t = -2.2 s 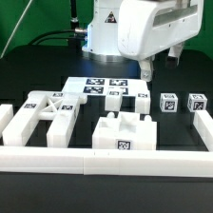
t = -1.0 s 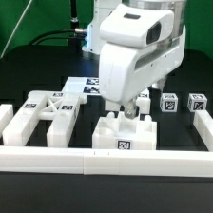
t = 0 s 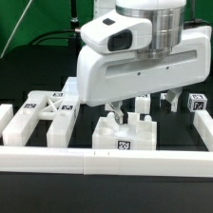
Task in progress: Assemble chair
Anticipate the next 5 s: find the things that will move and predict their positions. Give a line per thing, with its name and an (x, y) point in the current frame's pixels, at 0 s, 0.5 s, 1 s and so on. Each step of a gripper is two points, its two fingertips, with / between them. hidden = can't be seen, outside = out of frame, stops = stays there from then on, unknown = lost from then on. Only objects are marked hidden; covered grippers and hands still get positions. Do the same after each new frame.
white chair seat: (124, 134) (124, 134) (123, 134) (122, 134) (122, 135) (133, 136) (157, 139) (172, 140) (170, 140) (168, 139) (167, 138)
gripper: (126, 121)/(162, 112) (129, 121)/(170, 118) (130, 132)/(170, 134) (138, 138)/(163, 139) (150, 139)/(152, 139) (159, 138)/(160, 139) (183, 143)/(185, 143) (196, 143)/(198, 143) (197, 143)/(199, 143) (191, 118)/outside (151, 101)/(191, 102)

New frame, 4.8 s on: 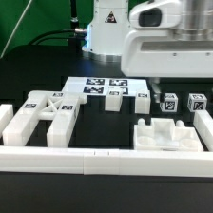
white chair leg: (143, 101) (143, 101) (143, 101) (143, 101) (143, 101) (143, 101) (143, 101) (143, 101) (141, 101) (140, 100) (140, 94)
gripper: (170, 102)/(211, 103) (150, 101)/(190, 102) (126, 98)/(163, 98) (122, 96)/(158, 97) (122, 94)/(157, 95) (121, 95)/(154, 97) (124, 101)/(157, 103) (124, 103)/(156, 105) (126, 104)/(154, 106) (133, 104)/(147, 105) (130, 95)/(145, 94)

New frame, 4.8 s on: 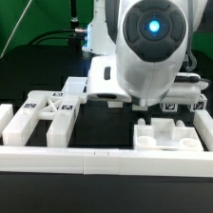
white chair leg: (140, 98) (139, 87) (142, 80) (147, 84) (147, 85) (149, 90) (165, 98) (183, 106) (195, 113) (196, 118) (195, 121)
gripper: (133, 101)/(147, 101) (128, 84)/(144, 83) (131, 87)/(147, 86) (139, 85)/(157, 85) (136, 89)/(155, 88) (140, 81)/(160, 80) (183, 88)/(204, 87) (187, 95)/(207, 94) (188, 102)/(208, 102) (188, 109)/(208, 108) (187, 112)/(206, 111)

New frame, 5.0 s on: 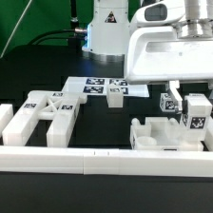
white chair seat: (165, 137) (165, 137) (165, 137) (165, 137) (165, 137) (164, 137) (163, 137) (169, 137) (174, 137) (179, 137) (179, 137)
white chair leg: (195, 121) (194, 122) (193, 122) (193, 122) (193, 122) (192, 122) (190, 122) (195, 122) (200, 122) (204, 122) (205, 122)
gripper: (187, 112)/(206, 111) (178, 112)/outside (174, 105)/outside (173, 103)/outside (167, 109)/(211, 106) (174, 110)/(210, 108) (183, 110)/(202, 109) (186, 109)/(206, 110) (195, 108)/(211, 112) (198, 107)/outside (188, 105)/outside

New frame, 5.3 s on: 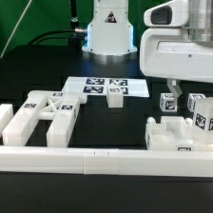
gripper: (185, 107)/outside (187, 109)/outside (190, 112)/outside (200, 112)/outside (199, 111)/outside (199, 109)/outside (203, 108)/outside (203, 107)/outside (190, 107)/outside (187, 110)/outside (185, 113)/outside

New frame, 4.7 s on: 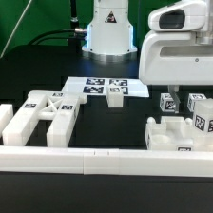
gripper: (185, 111)/outside (187, 113)/outside (198, 113)/outside (198, 112)/outside (199, 110)/outside (202, 109)/outside (204, 109)/outside (196, 108)/outside (189, 111)/outside (188, 114)/outside (189, 117)/outside

